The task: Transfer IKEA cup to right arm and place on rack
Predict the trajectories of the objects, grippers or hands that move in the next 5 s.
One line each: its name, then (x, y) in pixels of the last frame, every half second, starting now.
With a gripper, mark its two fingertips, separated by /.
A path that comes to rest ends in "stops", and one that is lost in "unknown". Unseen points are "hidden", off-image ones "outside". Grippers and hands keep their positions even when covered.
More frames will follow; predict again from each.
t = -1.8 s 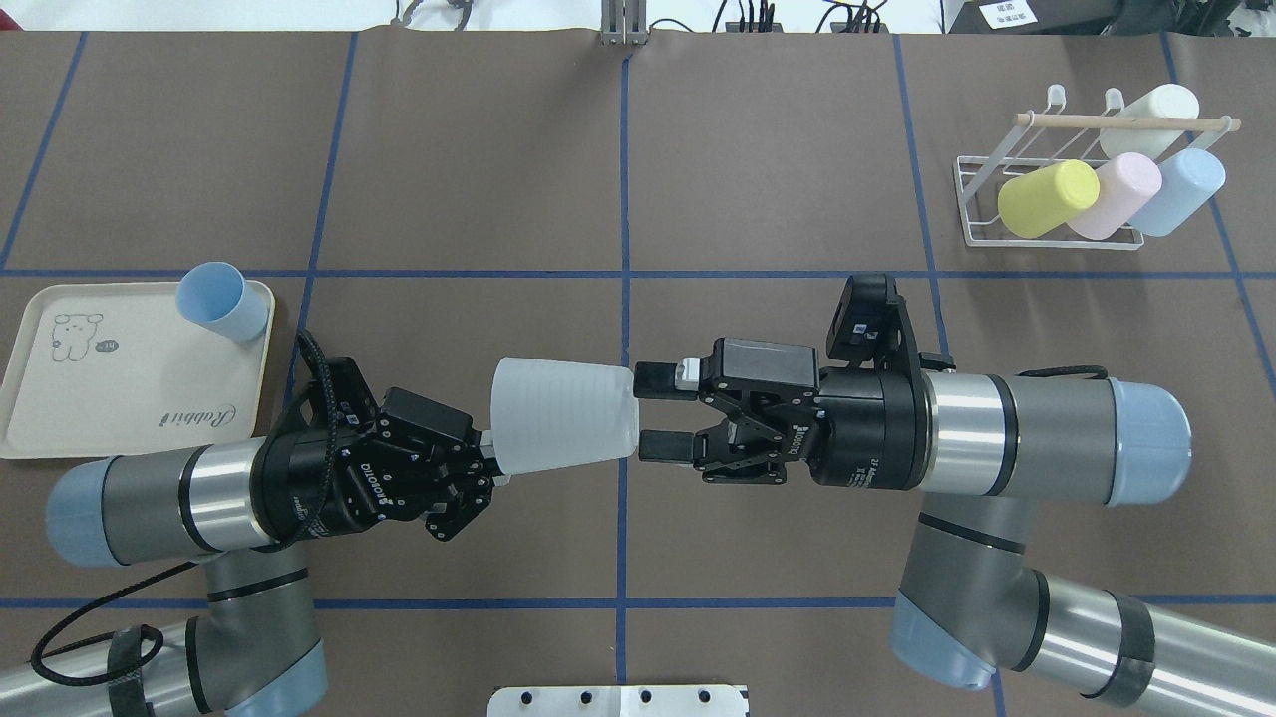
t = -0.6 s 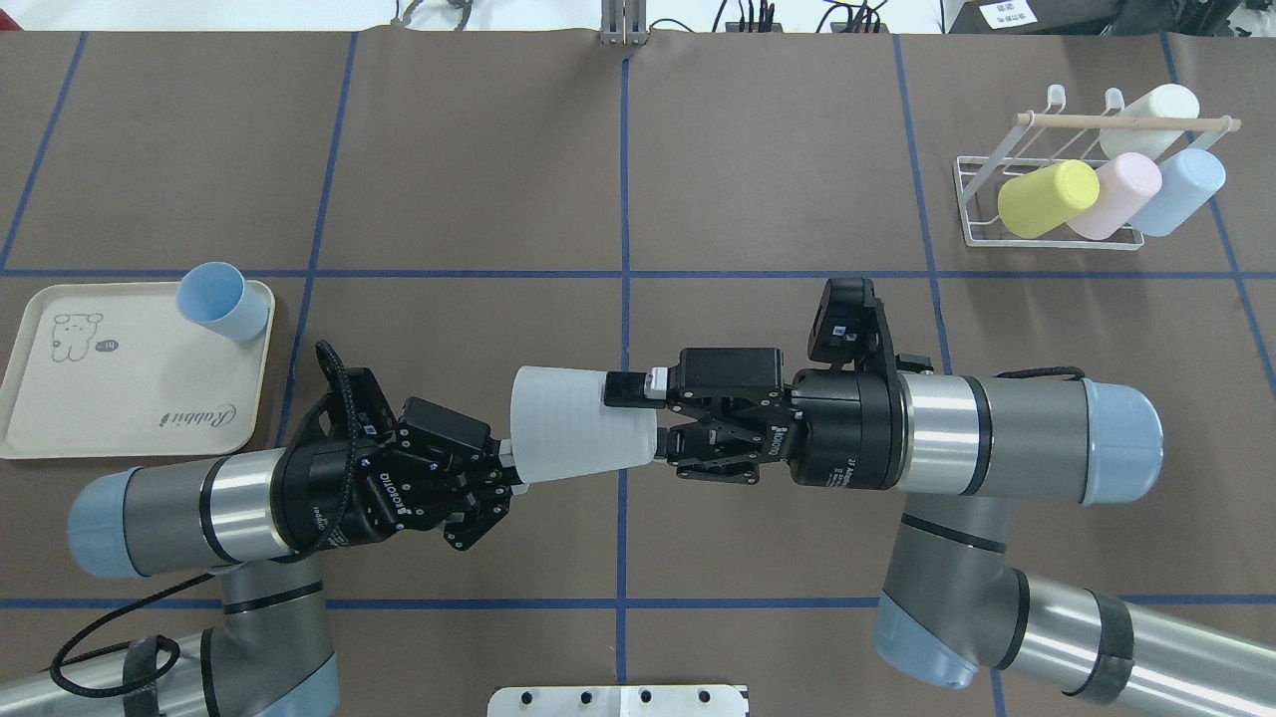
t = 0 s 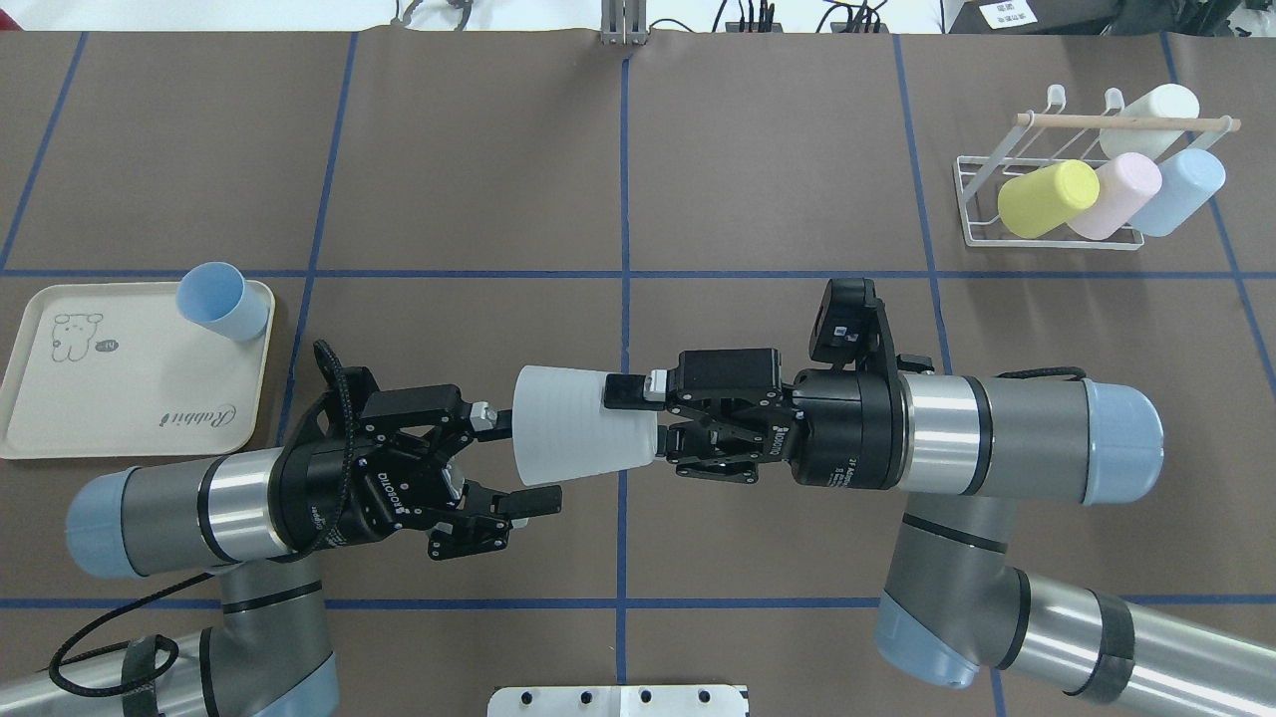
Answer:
grey cup: (584, 422) (600, 405) (633, 361) (706, 261) (777, 181) (847, 112) (958, 48) (1038, 13) (1078, 13) (1107, 25) (1132, 38)
robot's left gripper: (565, 488)/(545, 428) (553, 499)/(523, 415) (545, 470)/(514, 386) (552, 416)/(535, 352) (513, 286)/(536, 236) (429, 205)/(478, 168) (314, 144)/(374, 117) (174, 92)/(245, 76) (84, 87)/(159, 79) stops
robot's right gripper: (603, 393)/(610, 435) (613, 384)/(618, 426) (663, 314)/(665, 357) (725, 222)/(733, 264) (783, 144)/(806, 181) (885, 60)/(922, 92) outside/(1036, 9) outside outside outside (1109, 19)/(1161, 20)

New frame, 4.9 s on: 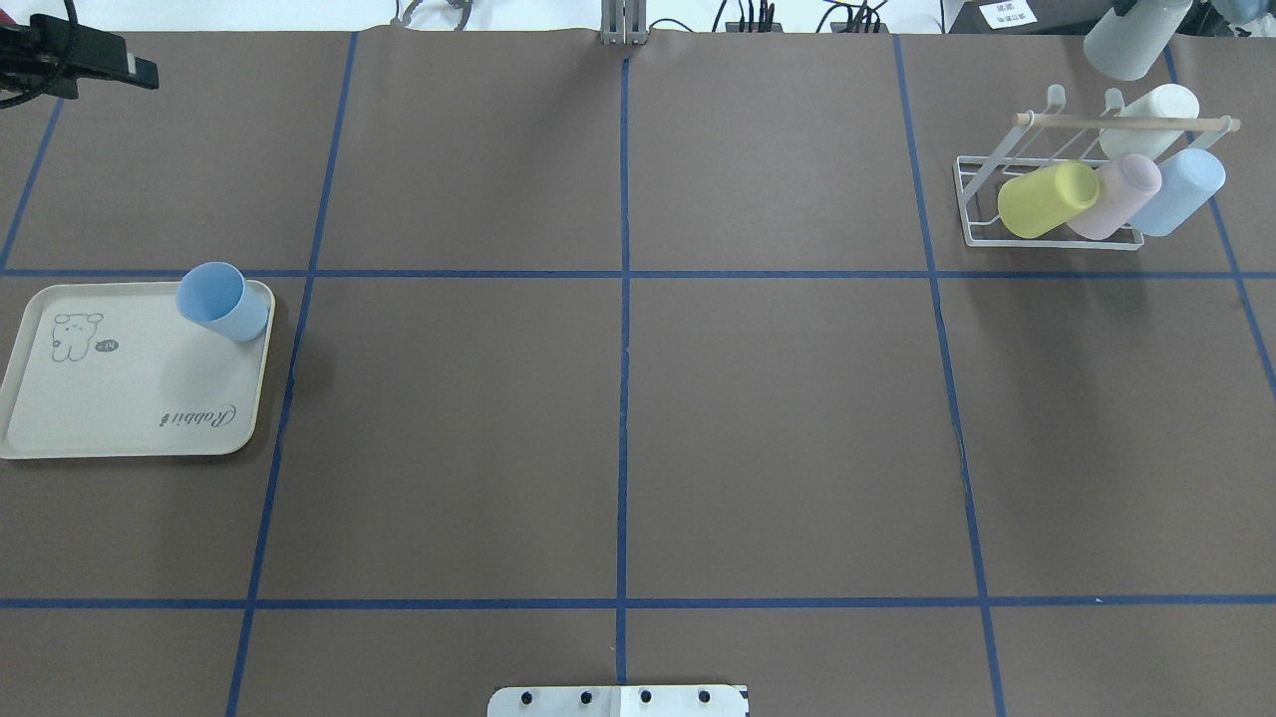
grey cup: (1132, 36) (1127, 53) (1122, 71) (1117, 88) (1119, 99) (1120, 108) (1118, 109) (1093, 121) stops
robot's left gripper: (77, 86)/(152, 78) (77, 87)/(152, 78) (78, 89)/(152, 80) (78, 89)/(153, 81) (79, 90)/(154, 81) (81, 90)/(155, 81) (79, 90)/(154, 82) (79, 92)/(154, 83) (81, 94)/(155, 85) (57, 112)/(138, 115) (28, 171)/(113, 176)
robot's right gripper: (1111, 16)/(1163, 17) (1100, 37)/(1151, 38) (1099, 47)/(1149, 48) (1097, 69)/(1147, 70) (1100, 84)/(1150, 84) (1102, 89)/(1152, 90) (1100, 88)/(1151, 89) (1094, 82)/(1165, 84) (1100, 63)/(1171, 66) outside/(1179, 0) outside

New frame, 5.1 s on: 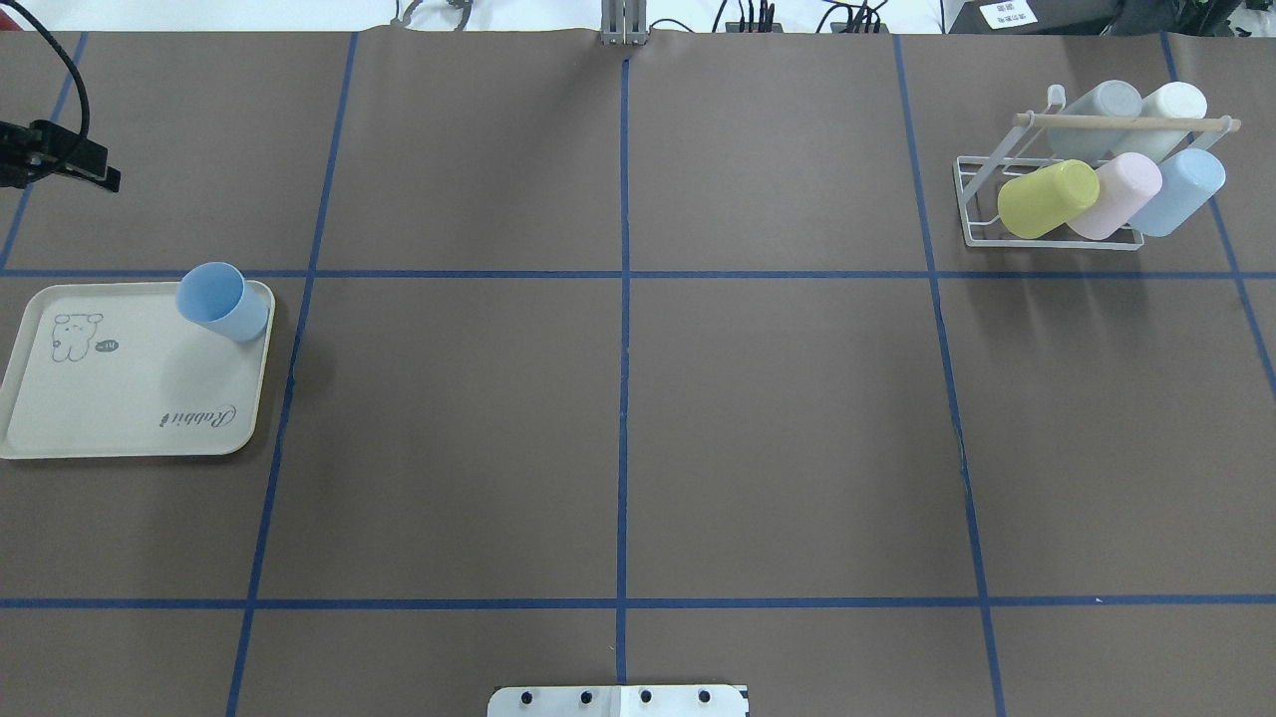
light blue cup: (223, 301) (223, 301) (223, 301) (223, 301) (223, 301) (223, 301) (213, 293) (143, 222) (141, 114) (238, 103) (323, 111)
robot's left gripper: (32, 183)/(117, 187) (108, 245)/(188, 241) (133, 267)/(208, 263) (145, 284)/(219, 282) (144, 292)/(219, 289) (170, 304)/(218, 303) (195, 306)/(196, 306) (110, 230)/(112, 230) (96, 129)/(98, 128) (214, 118)/(215, 116) (310, 138)/(311, 136)
robot's right gripper: outside outside/(1102, 0) outside/(1066, 29) (969, 8)/(1057, 40) (965, 12)/(1054, 43) (957, 19)/(1046, 49) (954, 19)/(1043, 48) (951, 17)/(1040, 46) (950, 17)/(1042, 42) (939, 48)/(1032, 68) (914, 116)/(994, 139)

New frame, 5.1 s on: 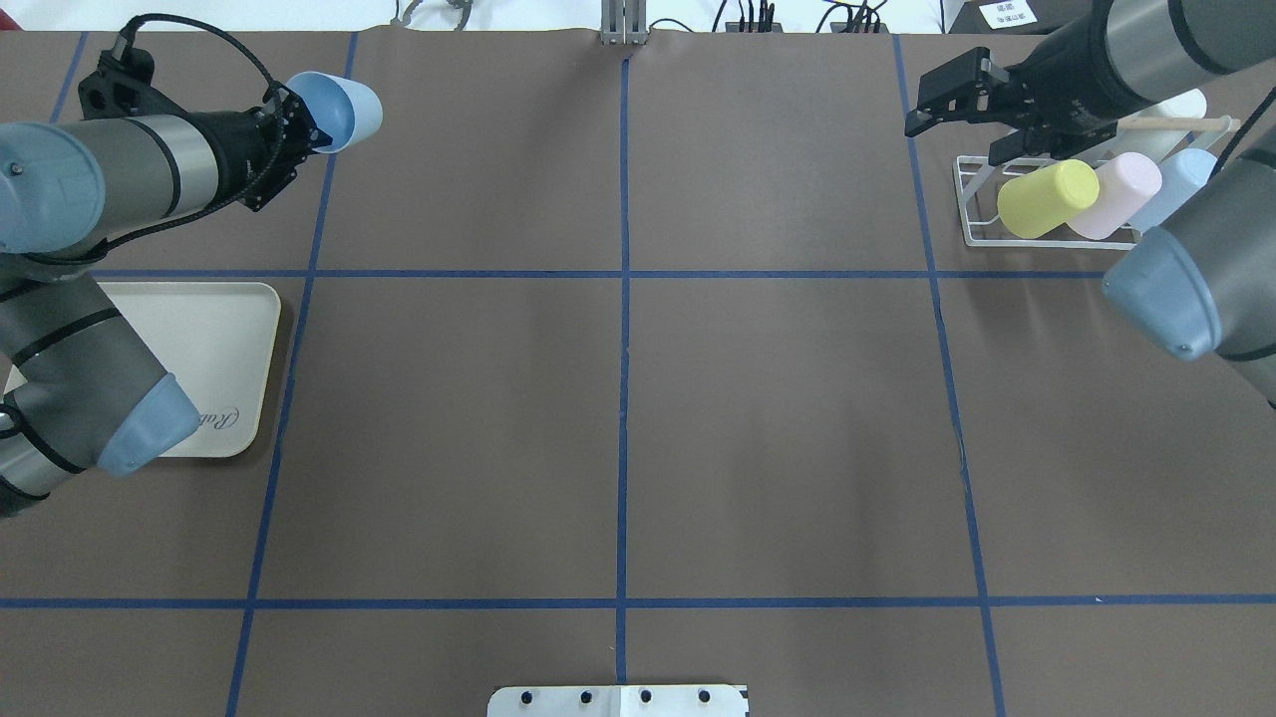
light blue cup: (333, 112) (404, 122) (447, 179) (487, 243) (525, 304) (535, 322) (543, 331) (558, 338) (580, 349) (596, 356) (608, 356)
robot's left gripper: (322, 139)/(322, 137) (401, 154)/(401, 151) (453, 182)/(453, 180) (494, 256)/(493, 254) (520, 336)/(519, 334) (529, 356)/(529, 353) (533, 361)/(533, 359) (553, 369)/(552, 367) (573, 380)/(573, 378) (585, 385)/(585, 383) (594, 384)/(594, 383)
robot's right gripper: (910, 124)/(988, 149) (890, 141)/(941, 188) (873, 160)/(897, 220) (819, 206)/(832, 269) (755, 286)/(756, 342) (730, 325)/(718, 380) (691, 305)/(681, 359) (670, 310)/(664, 362) (660, 311)/(654, 364) stops

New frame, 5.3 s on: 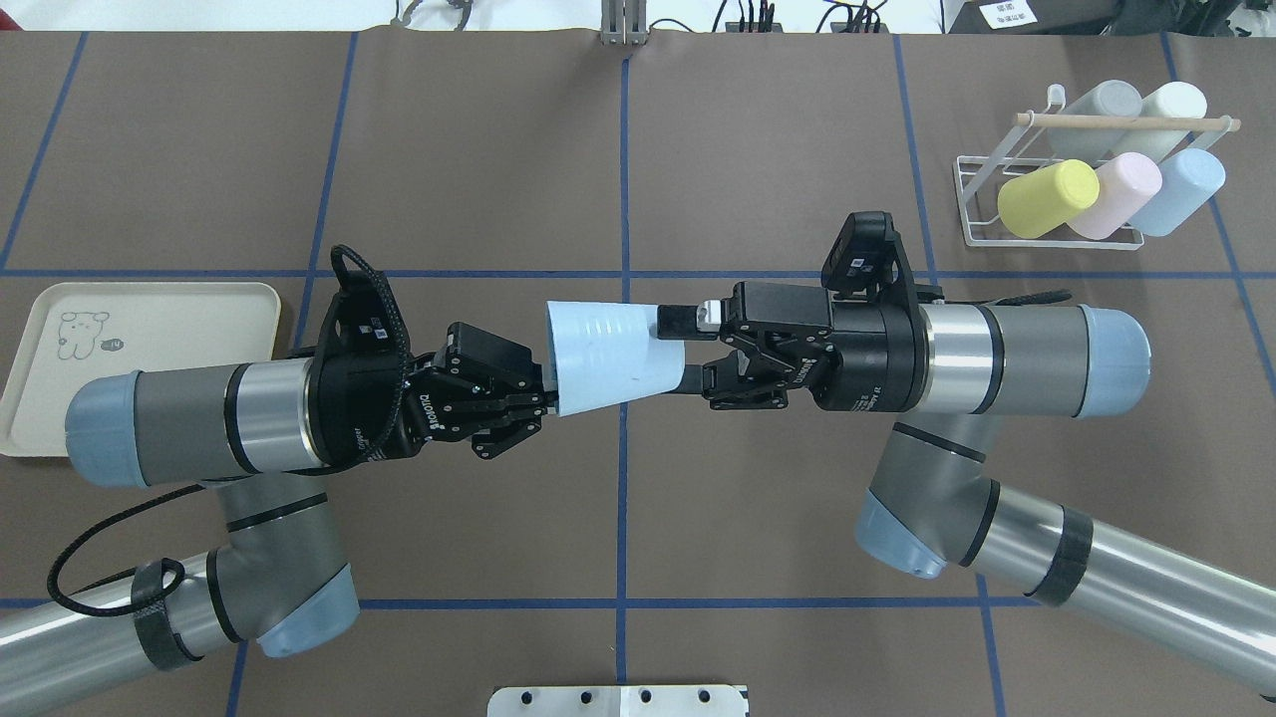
light blue cup: (614, 356) (617, 356) (620, 356) (622, 356) (622, 356) (622, 356) (616, 356) (634, 347) (658, 335) (682, 323) (744, 253)
robot's left gripper: (601, 384)/(601, 382) (607, 383)/(607, 381) (607, 384)/(607, 382) (608, 384)/(608, 383) (608, 385)/(608, 383) (608, 385)/(608, 383) (608, 390)/(607, 379) (596, 411)/(592, 356) (589, 415)/(583, 350) (587, 412)/(581, 348) (583, 373)/(586, 323)
robot's right gripper: (654, 324)/(649, 375) (653, 329)/(648, 380) (651, 329)/(645, 380) (648, 322)/(642, 374) (647, 319)/(641, 371) (643, 321)/(638, 370) (632, 320)/(628, 358) (634, 318)/(630, 357) (665, 303)/(657, 343) (715, 280)/(705, 319) (759, 241)/(753, 275)

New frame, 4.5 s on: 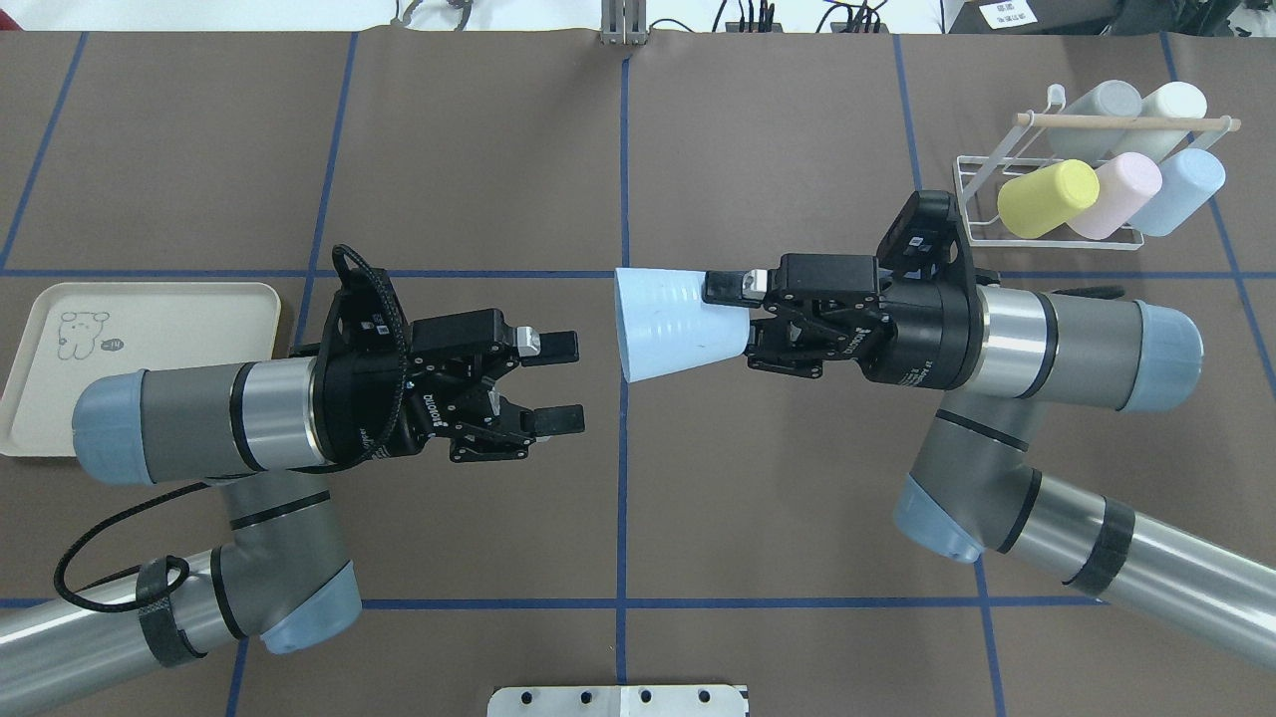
light blue cup: (682, 323) (745, 252) (808, 181) (887, 108) (1006, 43) (1057, 12) (1092, 11) (1130, 41) (1154, 88) (1168, 100) (1155, 29)
robot's left gripper: (587, 412)/(581, 348) (583, 372)/(586, 323) (519, 274)/(541, 244) (423, 200)/(465, 178) (312, 125)/(373, 110) (194, 118)/(266, 118) (142, 117)/(217, 123) (124, 129)/(200, 136) (78, 141)/(158, 155) (16, 137)/(103, 161) outside/(70, 171)
robot's right gripper: (716, 280)/(706, 319) (759, 241)/(754, 274) (786, 167)/(793, 200) (884, 77)/(901, 109) (1022, 1)/(1047, 34) outside outside (1130, 17)/(1178, 27) (1142, 61)/(1197, 66) (1153, 71)/(1213, 69) outside

